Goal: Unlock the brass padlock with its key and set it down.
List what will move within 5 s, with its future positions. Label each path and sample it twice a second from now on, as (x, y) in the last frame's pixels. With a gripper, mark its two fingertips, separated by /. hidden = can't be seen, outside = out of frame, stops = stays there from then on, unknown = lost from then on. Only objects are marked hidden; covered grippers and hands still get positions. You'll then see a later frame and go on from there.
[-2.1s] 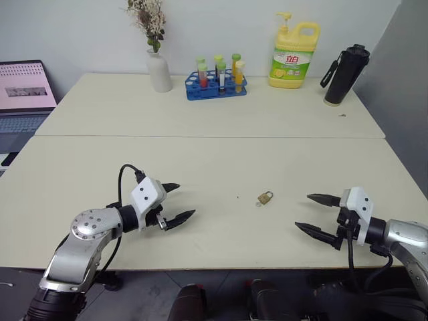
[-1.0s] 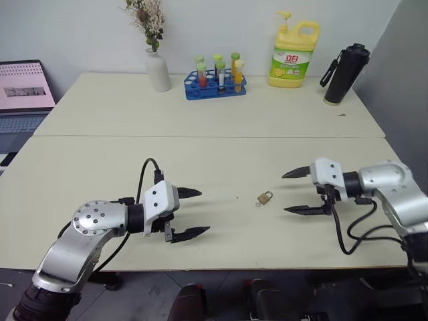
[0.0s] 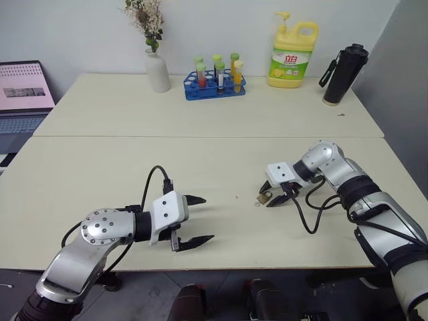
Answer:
brass padlock with key: (264, 198) (267, 195) (268, 194) (268, 194) (269, 193) (270, 190) (269, 185) (258, 175) (248, 165) (244, 160) (245, 159)
left gripper: (207, 201)/(215, 235) (209, 203)/(217, 237) (209, 201)/(217, 235) (210, 196)/(217, 229) (211, 193)/(218, 226) (211, 192)/(218, 225) (212, 188)/(221, 219) (220, 173)/(229, 198) (228, 158)/(236, 177) (235, 156)/(238, 161) (238, 157)/(239, 159)
right gripper: (259, 193)/(265, 206) (264, 191)/(267, 200) (270, 185)/(267, 201) (270, 182)/(264, 204) (266, 182)/(261, 201) (264, 186)/(262, 195) (263, 181)/(261, 190) (252, 169)/(252, 180) (242, 157)/(242, 170) (237, 152)/(238, 165) (238, 151)/(238, 164)

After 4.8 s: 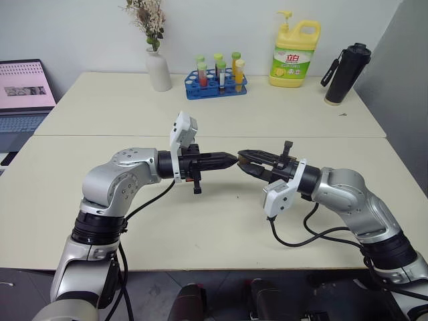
brass padlock with key: (245, 160) (246, 157) (247, 155) (246, 154) (245, 154) (245, 154) (245, 154) (247, 162) (249, 169) (249, 173) (249, 177)
left gripper: (237, 158)/(239, 160) (239, 155)/(240, 157) (241, 152)/(241, 154) (236, 144)/(241, 156) (238, 147)/(244, 158) (243, 152)/(246, 156) (243, 152)/(247, 156) (245, 160)/(248, 165) (247, 166)/(249, 172) (248, 170)/(250, 176) (248, 173)/(251, 180)
right gripper: (237, 152)/(238, 165) (238, 149)/(238, 162) (240, 147)/(239, 160) (239, 147)/(237, 160) (236, 149)/(237, 165) (235, 148)/(237, 165) (243, 143)/(241, 166) (252, 158)/(250, 170) (259, 169)/(258, 173) (257, 173)/(256, 176) (253, 179)/(253, 183)

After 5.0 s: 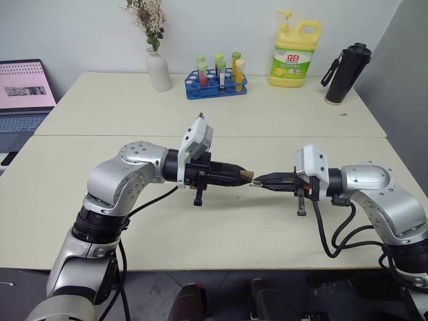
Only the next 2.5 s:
brass padlock with key: (249, 177) (248, 179) (236, 199) stops
left gripper: (248, 173)/(251, 180) (247, 174)/(250, 181) (237, 195)/(239, 200) (236, 189)/(243, 199) (236, 182)/(246, 198) (229, 166)/(241, 188)
right gripper: (253, 179)/(253, 183) (257, 181)/(257, 185) (267, 192)/(263, 225) (268, 190)/(264, 223) (269, 189)/(265, 221) (272, 187)/(267, 219)

